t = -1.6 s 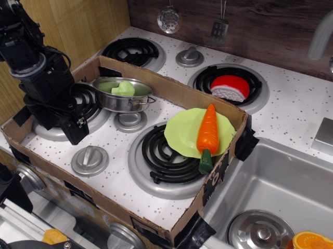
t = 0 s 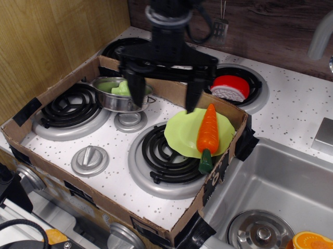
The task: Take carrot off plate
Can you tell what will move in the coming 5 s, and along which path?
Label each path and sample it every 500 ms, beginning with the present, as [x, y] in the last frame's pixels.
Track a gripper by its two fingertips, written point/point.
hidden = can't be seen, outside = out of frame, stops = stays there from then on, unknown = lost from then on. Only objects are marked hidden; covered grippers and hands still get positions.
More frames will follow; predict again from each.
orange toy carrot: [208, 138] [208, 138] [208, 138] [207, 138] [199, 140] [171, 124] [125, 112] [75, 124] [55, 124] [54, 110] [60, 101]
black robot gripper: [138, 105]/[190, 112] [170, 119]/[219, 124] [184, 129]/[229, 134] [181, 141]/[224, 146] [180, 143]/[215, 147] [155, 126]/[187, 129] [108, 114]/[141, 117] [59, 126]/[91, 129] [43, 124]/[71, 130] [44, 108]/[68, 118] [51, 100]/[74, 108]

